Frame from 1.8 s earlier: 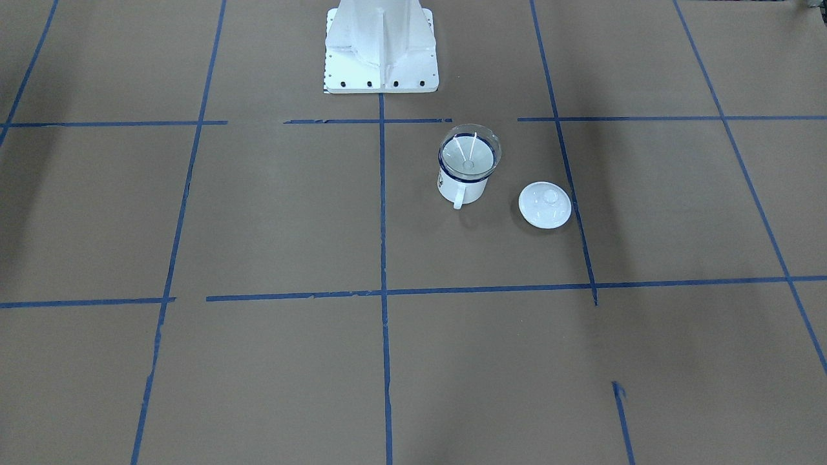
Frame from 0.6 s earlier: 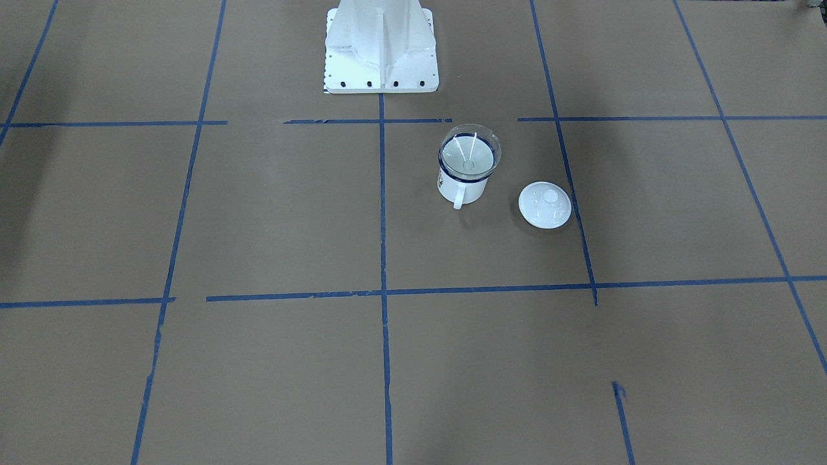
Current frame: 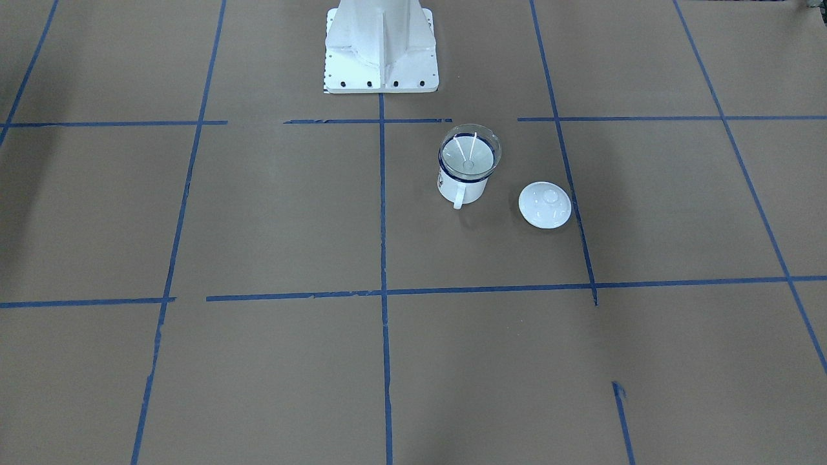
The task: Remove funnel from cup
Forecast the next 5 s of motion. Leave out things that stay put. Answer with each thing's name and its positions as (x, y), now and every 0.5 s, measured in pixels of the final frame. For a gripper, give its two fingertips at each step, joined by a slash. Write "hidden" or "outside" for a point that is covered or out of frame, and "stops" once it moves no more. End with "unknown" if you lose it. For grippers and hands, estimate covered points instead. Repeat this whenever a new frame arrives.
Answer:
clear plastic funnel: (469, 155) (469, 155) (469, 155) (469, 155) (469, 155) (469, 155) (470, 155) (473, 155) (496, 146) (527, 135) (549, 143)
robot's left gripper: outside (751, 136)/(684, 133) (595, 127)/(537, 127) (529, 120)/(475, 120) (490, 138)/(441, 141) (473, 152)/(432, 154) (465, 162)/(434, 163) (458, 163)/(441, 164) (447, 152)/(445, 152) (475, 120)/(473, 120) (516, 135)/(513, 135)

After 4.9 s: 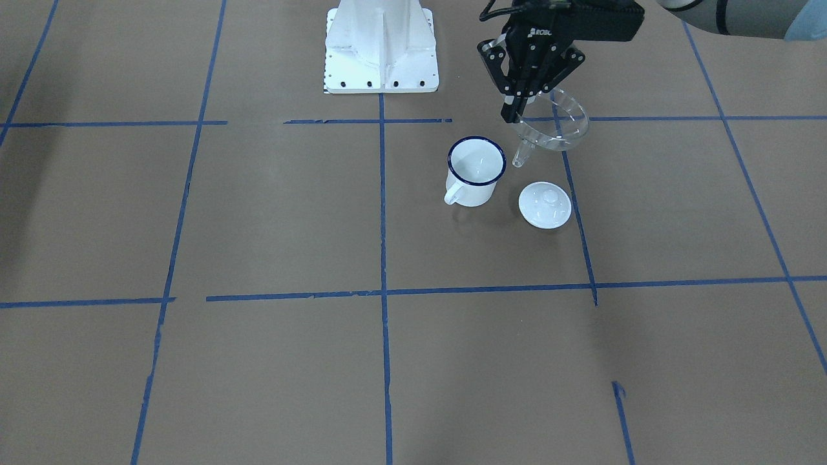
clear plastic funnel: (550, 125) (543, 206) (535, 287) (529, 329) (524, 330) stops
robot's left gripper: (510, 122)/(508, 122) (533, 222)/(531, 222) (540, 313)/(539, 314) (519, 333)/(519, 334) (516, 333)/(516, 333) (515, 327)/(509, 334) (511, 312)/(495, 324) (518, 278)/(491, 287) (559, 236)/(518, 244) (619, 217)/(572, 218) (634, 219)/(586, 220)

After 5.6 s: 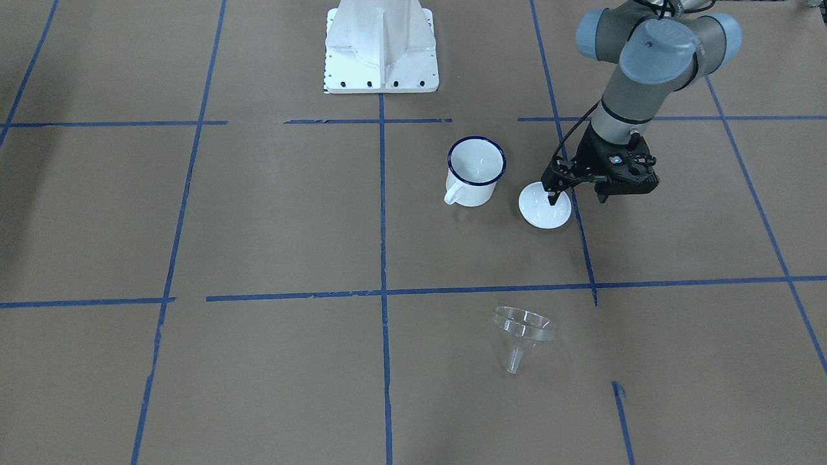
white round lid: (545, 205) (545, 205) (545, 205) (545, 205) (545, 205) (545, 205) (549, 185) (552, 163) (530, 149) (491, 147) (484, 156)
robot's left gripper: (600, 202)/(554, 203) (578, 193)/(535, 194) (575, 196)/(538, 198) (569, 199)/(541, 200) (566, 200)/(539, 201) (563, 201)/(540, 202) (560, 195)/(543, 195) (578, 162)/(559, 164) (545, 137)/(526, 140) (503, 143)/(486, 146) (498, 151)/(480, 155)

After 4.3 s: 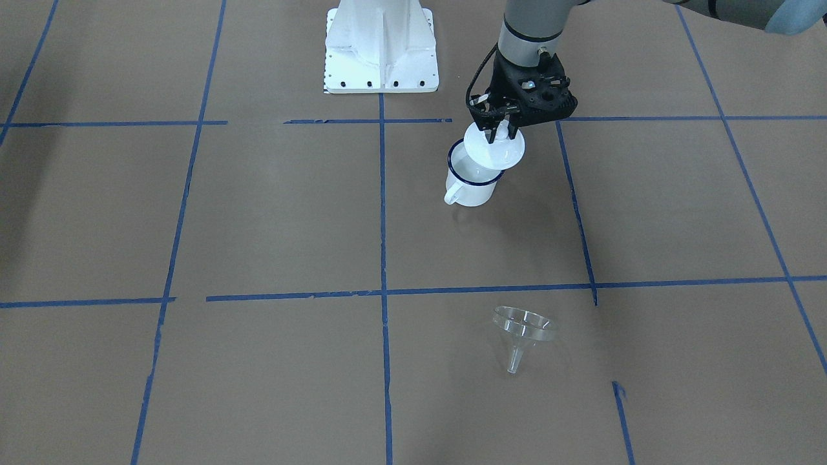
white round lid: (494, 145) (487, 153) (482, 159) stops
robot's left gripper: (511, 137)/(493, 140) (498, 149)/(481, 153) (496, 153)/(479, 156) (495, 152)/(478, 156) (492, 151)/(475, 154) (492, 151)/(476, 154) (492, 151)/(476, 155) (492, 152)/(476, 155) (493, 153)/(475, 157) (503, 149)/(463, 156) (503, 142)/(457, 149)

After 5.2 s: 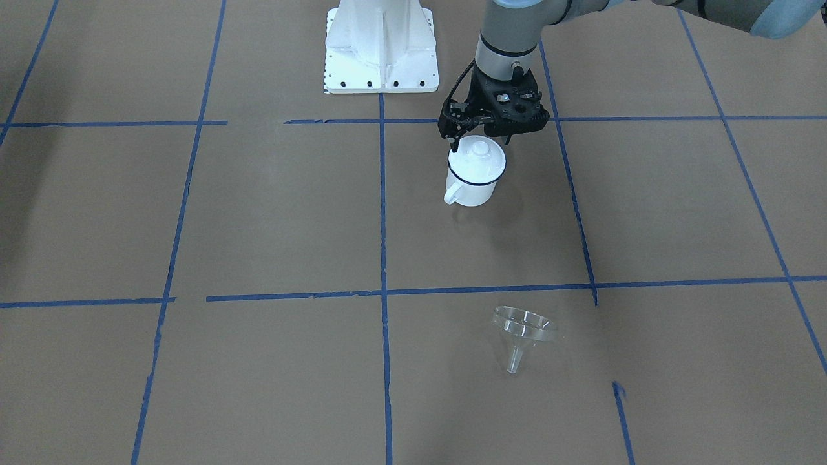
robot's left gripper: (505, 145)/(458, 151) (586, 182)/(532, 185) (723, 207)/(663, 210) outside/(770, 202) outside outside outside stops

